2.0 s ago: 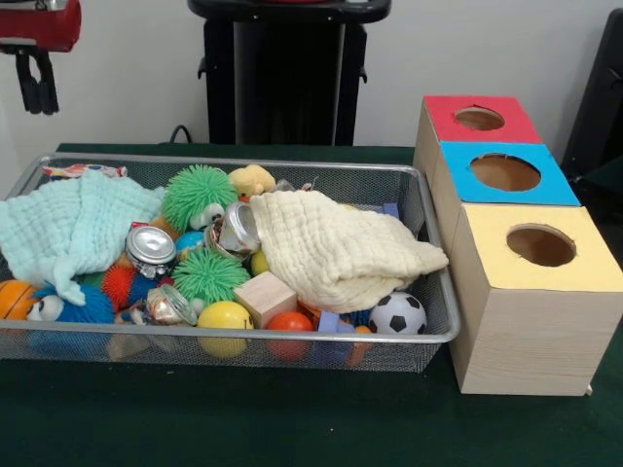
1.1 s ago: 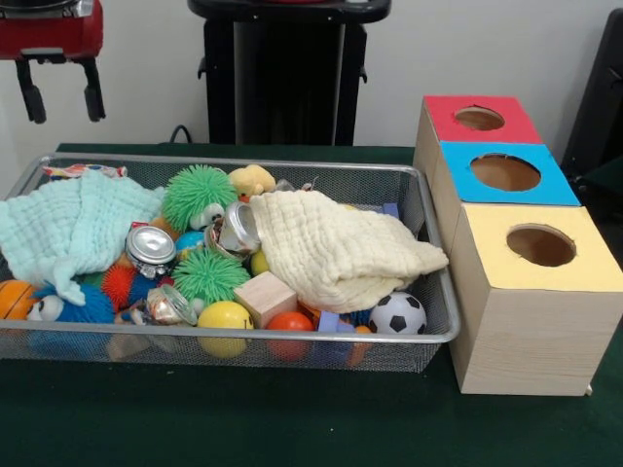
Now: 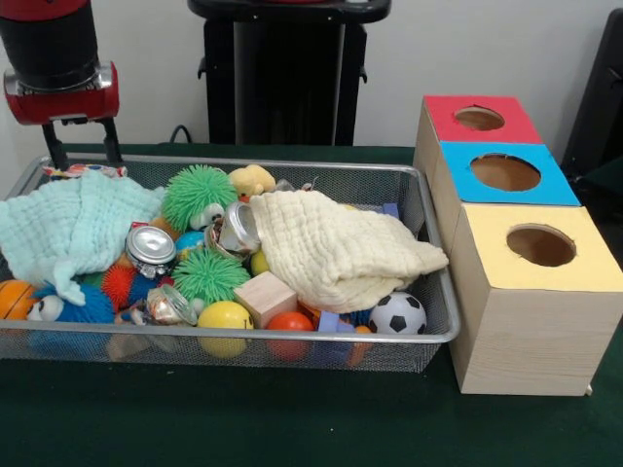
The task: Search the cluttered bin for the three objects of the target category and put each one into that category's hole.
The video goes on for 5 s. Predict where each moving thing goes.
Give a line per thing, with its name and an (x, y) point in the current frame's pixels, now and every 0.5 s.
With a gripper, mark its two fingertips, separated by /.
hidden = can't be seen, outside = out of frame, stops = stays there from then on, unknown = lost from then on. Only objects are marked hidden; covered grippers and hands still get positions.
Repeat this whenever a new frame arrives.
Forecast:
crumpled colorful paper: (86, 182) (86, 182) (86, 182) (86, 182) (86, 182) (85, 182) (81, 181) (82, 182) (83, 183) (84, 183) (104, 164)
gripper: (102, 167)/(63, 171) (118, 178)/(81, 184) (113, 178)/(77, 184) (114, 167)/(80, 173) (112, 170)/(78, 177) (96, 173)/(63, 179) (83, 179)/(51, 184) (82, 182)/(59, 186) (73, 182)/(73, 182) (74, 181)/(74, 181) (95, 139)/(95, 139)

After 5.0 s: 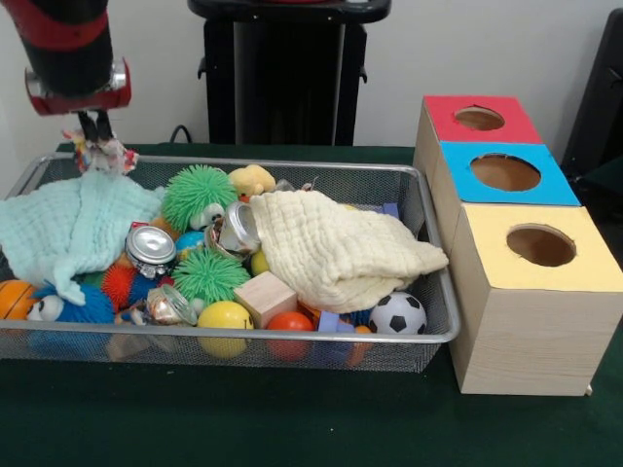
crumpled colorful paper: (104, 164) (127, 114) (175, 53) (207, 40) (280, 52) (336, 63) (385, 65) (431, 73) (470, 110) (493, 139) (506, 166)
gripper: (95, 139)/(95, 139) (114, 76)/(114, 76) (157, 13)/(157, 13) outside outside outside outside (428, 6)/(428, 6) (465, 49)/(465, 49) (491, 85)/(491, 85) (499, 112)/(499, 112)

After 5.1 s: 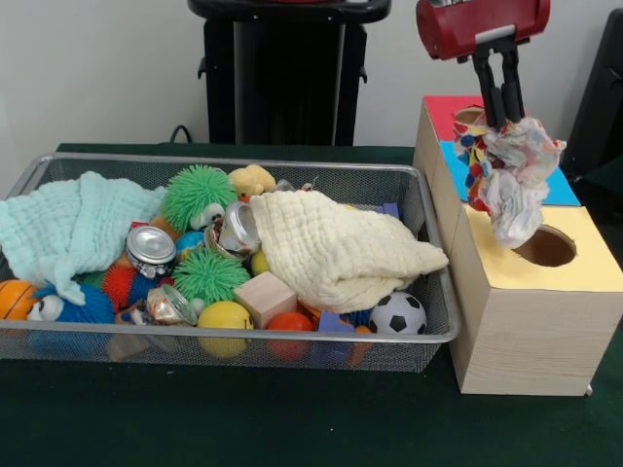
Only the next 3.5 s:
crumpled colorful paper: (510, 174) (518, 192) (529, 193) (533, 189) (535, 198) (545, 202) (552, 206) (550, 212)
gripper: (503, 131)/(503, 131) (518, 150)/(518, 150) (529, 157)/(529, 157) (528, 164)/(528, 164) (535, 173)/(535, 173) (566, 174)/(566, 174) (564, 186)/(564, 186) (552, 199)/(552, 199)

